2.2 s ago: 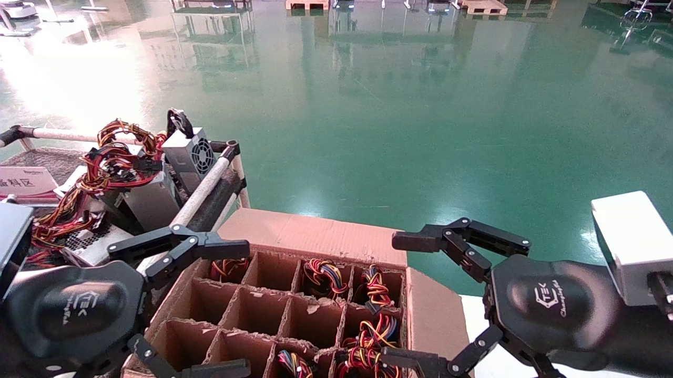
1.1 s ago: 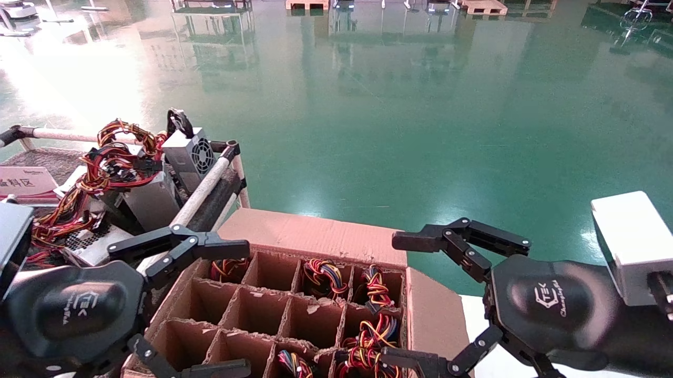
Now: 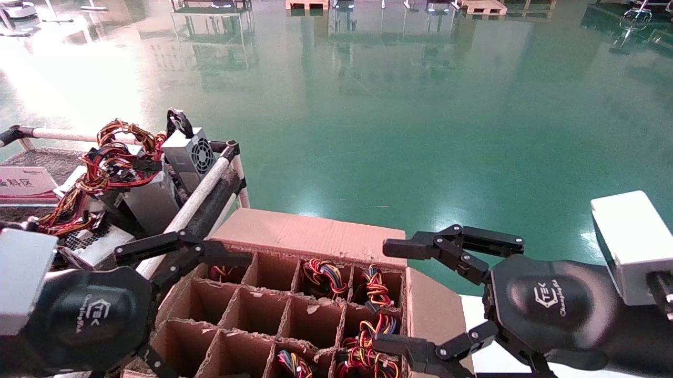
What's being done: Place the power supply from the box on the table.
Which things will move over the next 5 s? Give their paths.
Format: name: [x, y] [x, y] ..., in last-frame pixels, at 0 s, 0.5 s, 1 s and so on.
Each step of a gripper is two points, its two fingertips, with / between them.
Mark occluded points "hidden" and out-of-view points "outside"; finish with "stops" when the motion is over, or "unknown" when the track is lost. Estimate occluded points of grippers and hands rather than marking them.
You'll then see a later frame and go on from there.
left gripper: [251, 258]/[249, 377] [258, 262]/[254, 371] [266, 266]/[259, 364] [273, 276]/[263, 368] [281, 287]/[268, 376] [285, 302]/[273, 377] [291, 307]/[279, 377] [295, 307]/[285, 377] [299, 308]/[289, 377] [304, 310]/[292, 377] [307, 313]/[296, 377]
right gripper: [384, 248]/[373, 342] [377, 264]/[371, 320] [370, 279]/[369, 297] stops

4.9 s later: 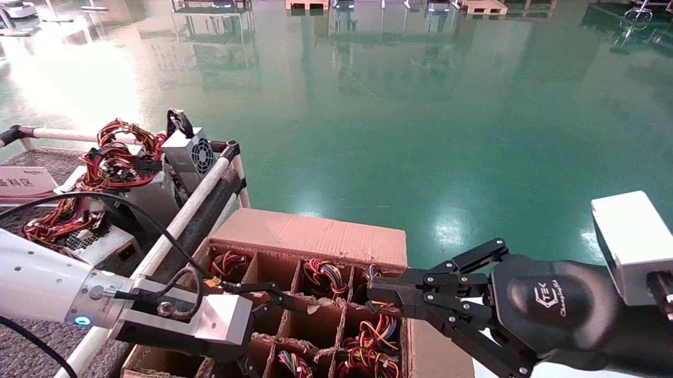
grey power supply with coloured cables: [297, 371] [297, 371] [298, 371] [300, 371] [301, 371] [309, 360] [306, 310] [299, 251] [260, 201] [173, 165] [84, 189]
left gripper: [307, 311]/[296, 377] [308, 324]/[298, 373] [309, 337]/[301, 368] [307, 347]/[303, 358] [304, 348]/[302, 355] [311, 309]/[310, 317] [301, 242]/[300, 251] [285, 171]/[285, 180] [237, 108]/[237, 118] [140, 59]/[140, 69] [48, 70]/[48, 80]

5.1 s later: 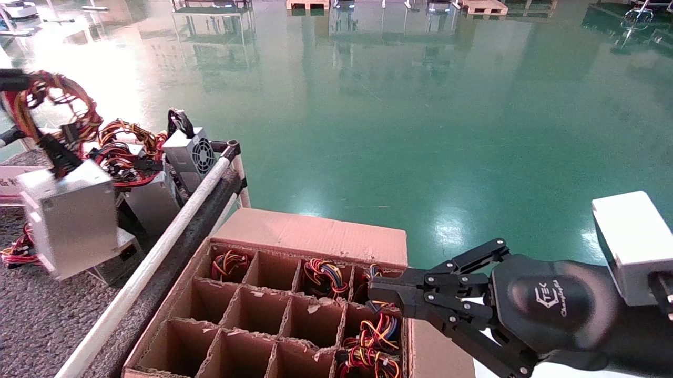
grey power supply with coloured cables: [66, 196] [68, 215] [70, 234] [77, 250] [103, 253] [101, 257] [86, 259] [85, 263] stops
left gripper: [29, 76]/[29, 85] [29, 107]/[29, 116] [28, 138]/[28, 147] [37, 164]/[37, 173] [84, 171]/[84, 180] [78, 177]/[77, 185] [47, 183]/[47, 190] [48, 197]/[48, 204] [49, 211]/[49, 219] [46, 206]/[51, 227] [42, 195]/[54, 233]

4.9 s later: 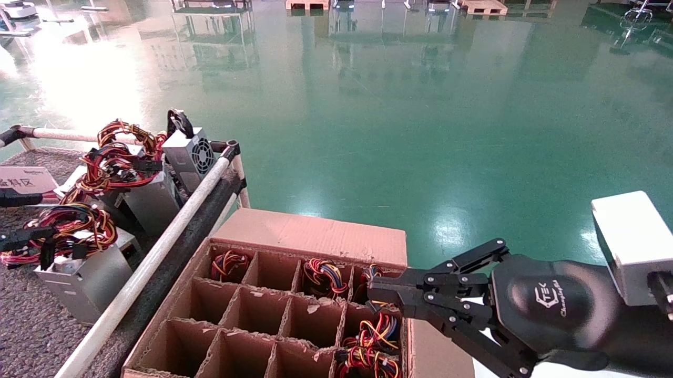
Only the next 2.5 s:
left gripper: [43, 197]/[54, 232] [35, 183]/[55, 242] [61, 156]/[83, 223] [101, 153]/[118, 226] [117, 158]/[134, 232] [126, 162]/[143, 236]
right gripper: [369, 282]/[368, 293] [369, 282]/[368, 293] [369, 282]/[368, 293] [369, 282]/[368, 293] [372, 272]/[368, 307] [374, 262]/[368, 318]

